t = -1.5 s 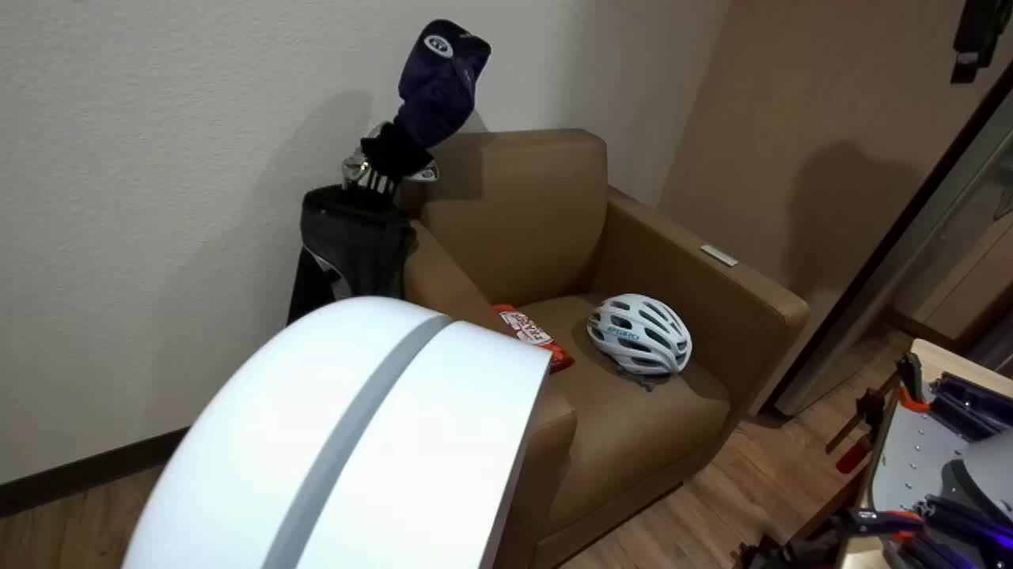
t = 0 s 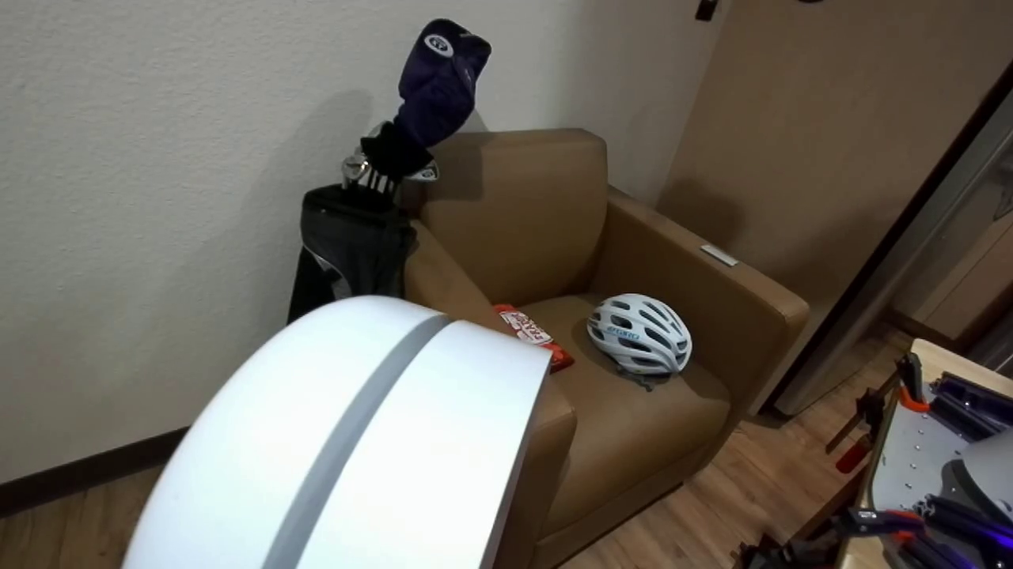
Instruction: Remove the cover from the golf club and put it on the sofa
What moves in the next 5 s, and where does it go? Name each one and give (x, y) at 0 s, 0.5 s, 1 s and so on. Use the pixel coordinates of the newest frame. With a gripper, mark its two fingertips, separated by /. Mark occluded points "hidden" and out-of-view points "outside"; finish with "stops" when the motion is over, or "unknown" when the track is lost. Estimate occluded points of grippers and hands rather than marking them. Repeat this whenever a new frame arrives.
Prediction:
navy golf club cover with black sleeve: (431, 106) (431, 106) (431, 106) (431, 106) (431, 106) (431, 106) (429, 107) (428, 107) (442, 102) (461, 94) (500, 78)
gripper: (707, 5)/(701, 20) outside/(668, 8) (573, 22)/(554, 25) (504, 45)/(480, 53) (497, 59)/(471, 66) (475, 81)/(450, 93) (459, 84)/(445, 92) (455, 78)/(452, 79) (482, 58)/(480, 59) (514, 57)/(512, 58) (567, 34)/(564, 35)

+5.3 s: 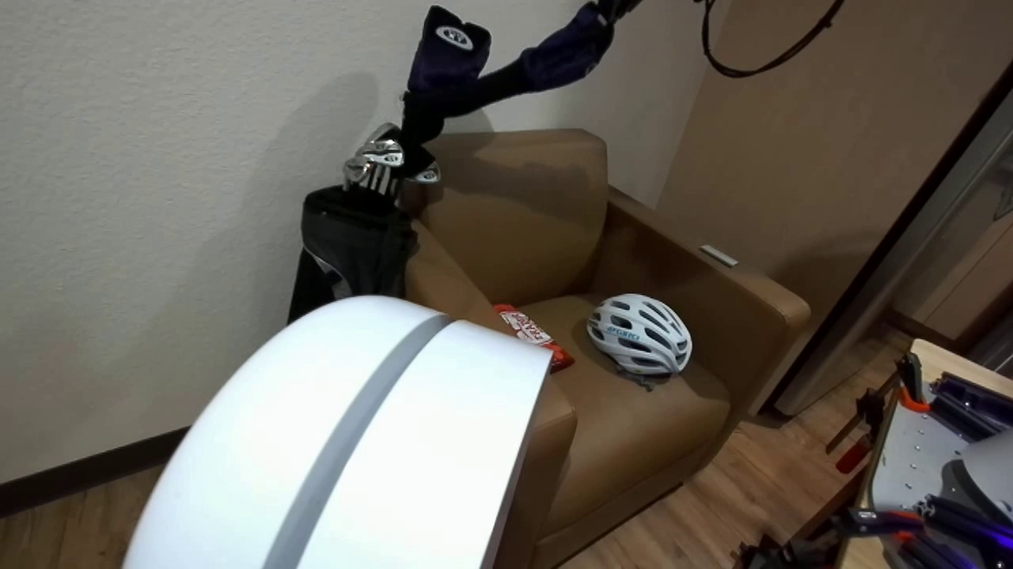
navy golf club cover with black sleeve: (533, 68) (624, 101) (604, 148) (575, 197) (588, 248) (607, 288) (571, 283) (532, 280) (526, 294) (521, 312) (517, 322)
gripper: (601, 34)/(599, 35) (674, 44)/(672, 45) (663, 68)/(661, 70) (614, 141)/(612, 142) (594, 195)/(592, 196) (618, 218)/(617, 220) (577, 215)/(576, 217) (545, 223)/(544, 225) (543, 230)/(542, 232) (534, 268)/(533, 270) (530, 288)/(530, 290)

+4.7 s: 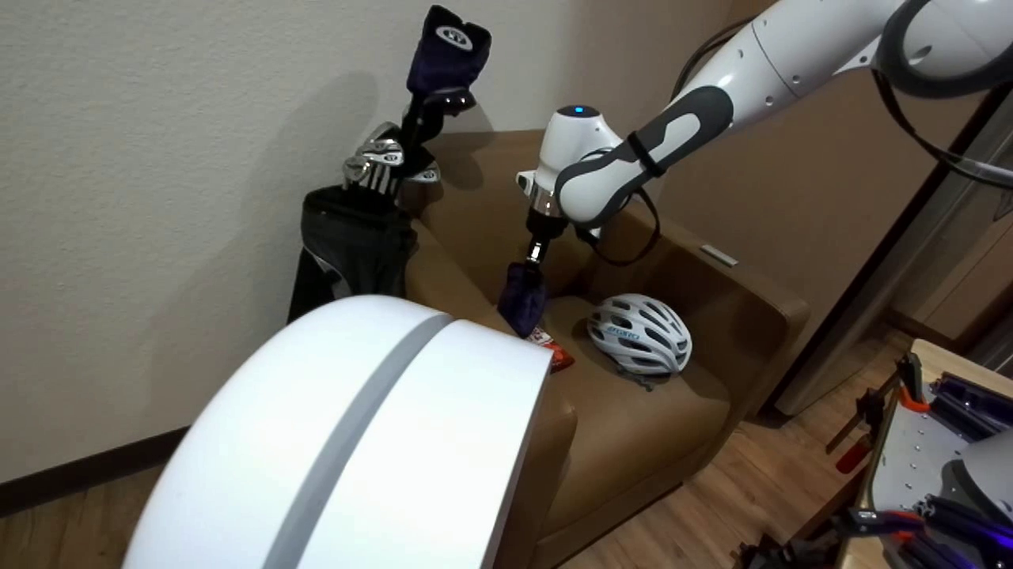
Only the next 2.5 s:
gripper: (531, 276)/(530, 278) (528, 299)/(527, 301) (516, 290)/(512, 299) (513, 260)/(503, 280) (521, 220)/(506, 240) (567, 213)/(551, 229)

